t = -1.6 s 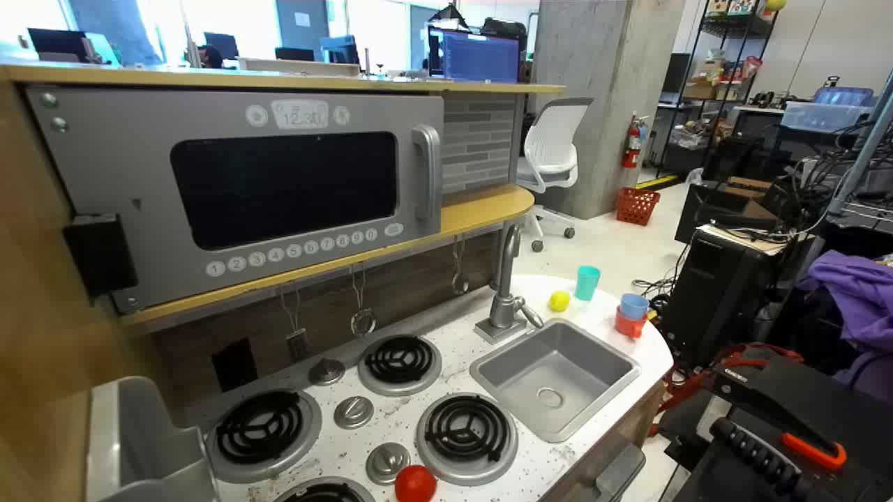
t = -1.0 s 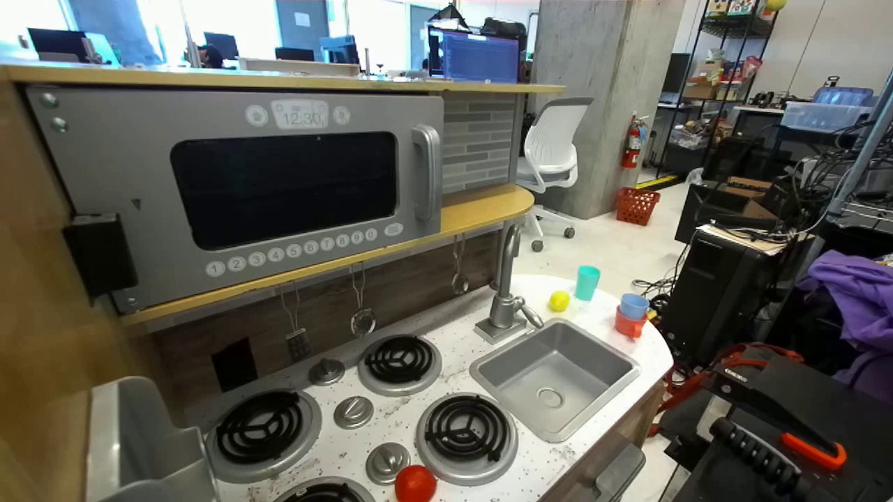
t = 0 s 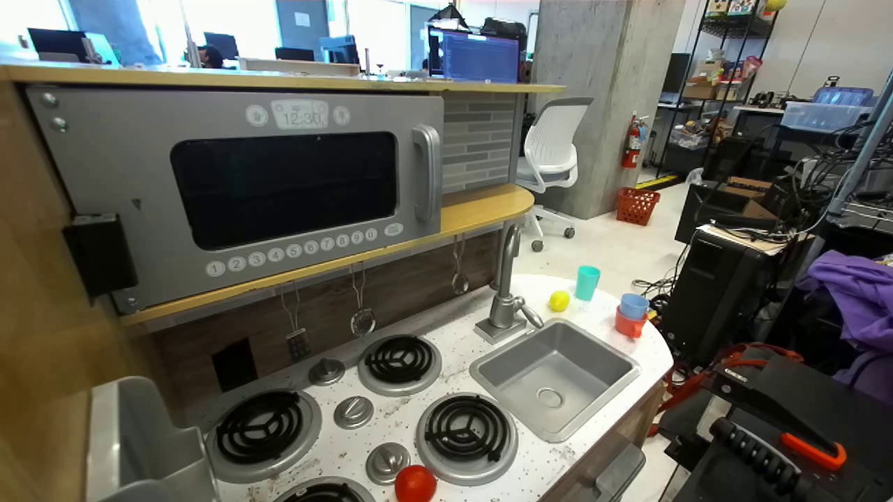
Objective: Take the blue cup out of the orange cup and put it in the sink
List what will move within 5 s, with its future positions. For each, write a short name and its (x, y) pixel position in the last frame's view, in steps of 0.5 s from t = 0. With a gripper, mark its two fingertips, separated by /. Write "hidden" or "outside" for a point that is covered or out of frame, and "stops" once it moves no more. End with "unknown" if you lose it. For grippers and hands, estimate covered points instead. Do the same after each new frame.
gripper: outside outside outside (760, 38)/(721, 41) (708, 113)/(674, 122) (698, 169)/(671, 179) (680, 209)/(651, 215) (659, 251)/(633, 262) (666, 268)/(642, 283) (661, 282)/(636, 298) (649, 296)/(624, 315)

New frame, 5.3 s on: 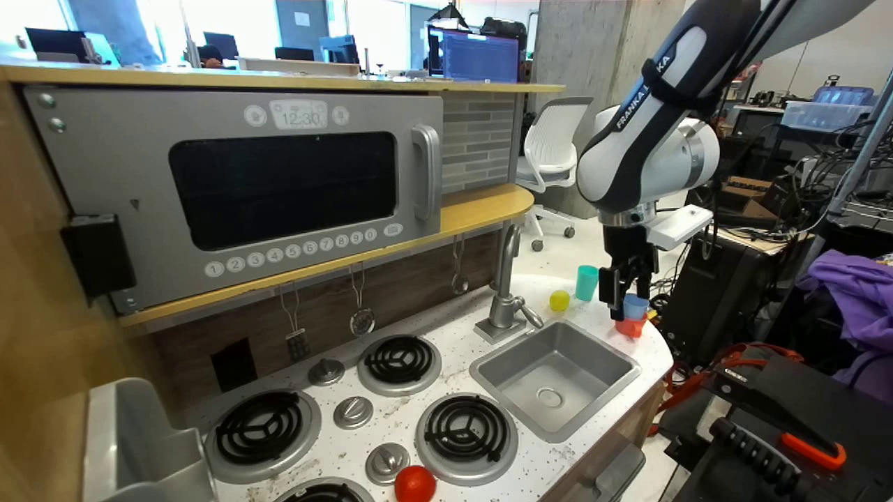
blue cup: (632, 312) (632, 314) (636, 311) (640, 309) (626, 315) (612, 321) (594, 331) (580, 356) (580, 357) (582, 359) (578, 365)
gripper: (643, 299)/(619, 320) (632, 305)/(615, 320) (635, 306)/(631, 310) (641, 301)/(640, 302) (643, 284)/(642, 285) (645, 291)/(645, 291) (594, 324)/(594, 324) (578, 353)/(578, 354) (577, 353)/(576, 354) (578, 353)/(577, 354) (574, 360)/(572, 361)

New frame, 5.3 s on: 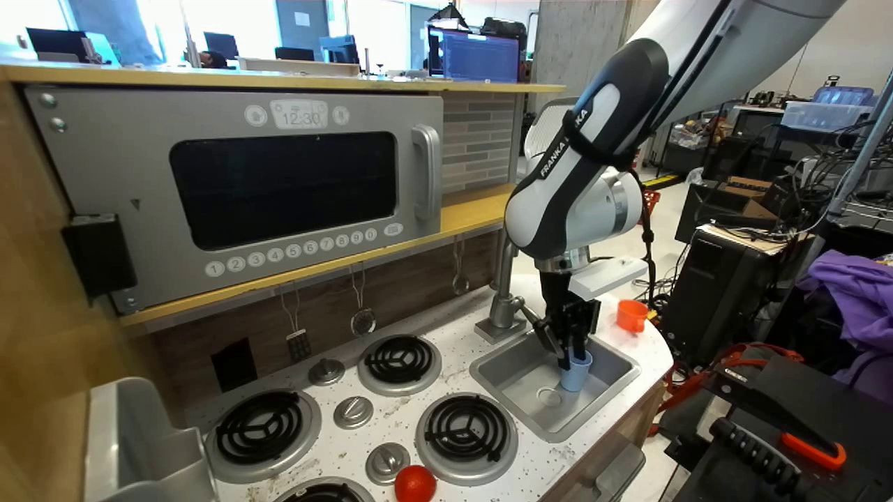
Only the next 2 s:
gripper: (580, 359)/(566, 368) (582, 346)/(550, 364) (605, 341)/(569, 358) (641, 308)/(603, 317) (714, 270)/(677, 274)

